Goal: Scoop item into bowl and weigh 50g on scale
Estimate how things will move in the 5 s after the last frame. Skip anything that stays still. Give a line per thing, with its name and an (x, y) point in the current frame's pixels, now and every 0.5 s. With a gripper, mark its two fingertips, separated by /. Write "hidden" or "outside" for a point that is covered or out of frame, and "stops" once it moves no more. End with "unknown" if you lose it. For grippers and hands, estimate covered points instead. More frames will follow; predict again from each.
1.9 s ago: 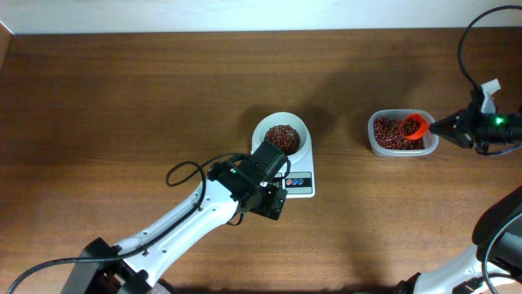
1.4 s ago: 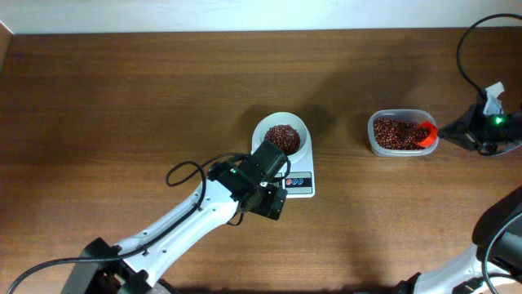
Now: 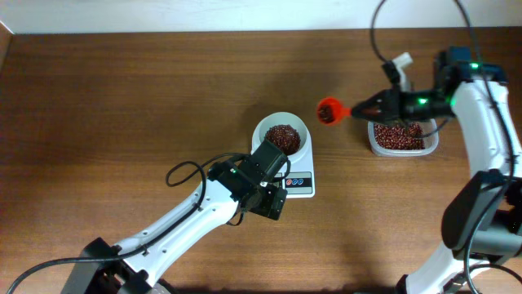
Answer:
red measuring scoop: (334, 111) (291, 123) (303, 114) (303, 112) (300, 111) (296, 109) (295, 108) (296, 107) (296, 106) (299, 101) (306, 96)
robot's right gripper: (353, 112)/(353, 112) (308, 121)/(308, 121) (317, 113)/(317, 113) (312, 112)/(312, 112) (309, 113)/(309, 112) (305, 113)/(305, 113) (304, 109)/(305, 109) (305, 110)/(305, 110) (305, 110)/(305, 110) (317, 99)/(317, 99) (321, 96)/(321, 96)

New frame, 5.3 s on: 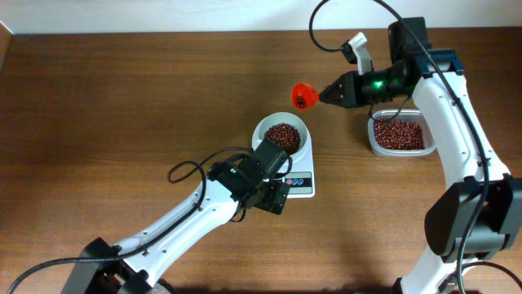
red measuring scoop: (308, 96) (301, 106) (295, 114) (294, 110) (293, 109) (292, 112) (292, 113) (318, 103) (374, 103) (413, 134) (415, 129)
robot's right gripper: (322, 97)/(322, 97) (315, 115)/(315, 115) (305, 114)/(306, 114) (303, 110)/(303, 110) (303, 110)/(303, 110) (304, 112)/(304, 111) (301, 114)/(301, 113) (305, 109)/(305, 109) (413, 107)/(413, 107) (412, 132)/(412, 132) (417, 128)/(417, 128)

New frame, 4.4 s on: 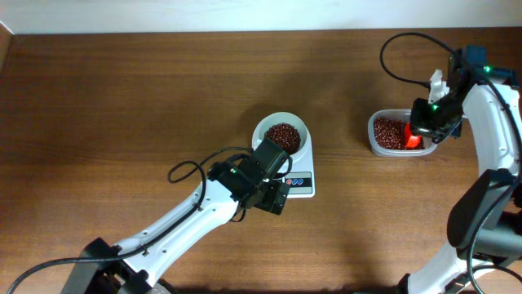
red measuring scoop: (413, 135) (414, 130) (413, 123) (366, 109) (313, 100) (297, 104) (297, 112) (300, 112) (302, 109) (297, 111) (296, 113)
robot's right gripper: (414, 132)/(414, 132) (415, 127)/(415, 127) (431, 126)/(431, 126) (383, 112)/(383, 113) (316, 94)/(316, 94) (316, 100)/(316, 100) (308, 112)/(308, 112) (306, 114)/(306, 114) (312, 108)/(313, 108) (305, 112)/(305, 112) (303, 116)/(303, 115)

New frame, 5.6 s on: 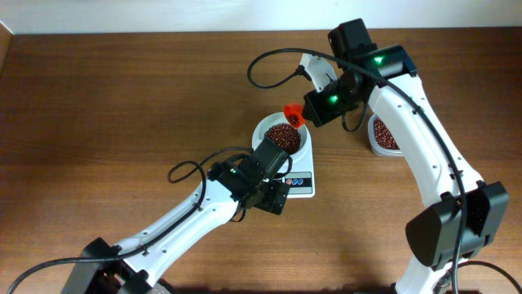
red measuring scoop: (296, 114) (294, 113) (293, 111) (293, 111) (293, 111) (337, 109) (380, 107) (389, 122) (395, 131) (417, 132) (423, 132)
robot's right gripper: (305, 114)/(305, 114) (303, 111)/(304, 111) (302, 112)/(302, 111) (302, 112)/(302, 111) (302, 112)/(302, 111) (335, 93)/(335, 93) (397, 105)/(397, 105) (399, 123)/(399, 123) (408, 131)/(408, 131) (422, 125)/(423, 125) (424, 125)/(424, 125)

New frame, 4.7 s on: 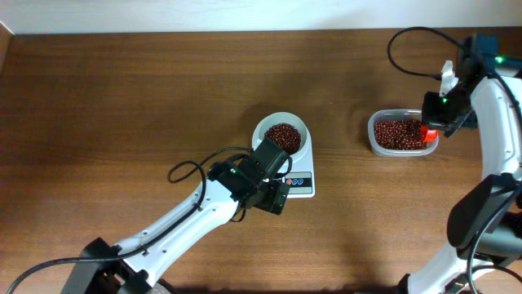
red measuring scoop: (429, 132) (418, 132) (408, 132) stops
robot's right gripper: (431, 126)/(431, 126) (414, 129)/(414, 129) (393, 130)/(393, 130) (402, 128)/(405, 128) (393, 122)/(423, 123) (394, 97)/(432, 97) stops

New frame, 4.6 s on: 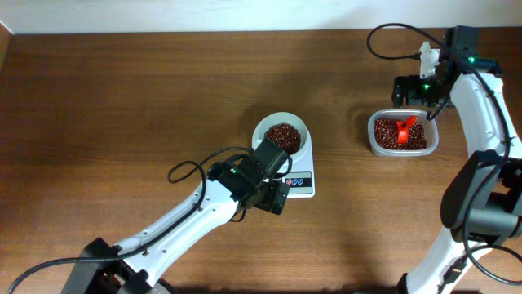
robot's left gripper: (241, 183)/(278, 196) (241, 183)/(278, 196) (241, 183)/(278, 196) (229, 160)/(267, 171) (229, 172)/(264, 187) (238, 182)/(273, 200) (238, 180)/(272, 198) (256, 136)/(290, 157) (229, 93)/(272, 110) (196, 106)/(238, 116) (193, 144)/(232, 155)

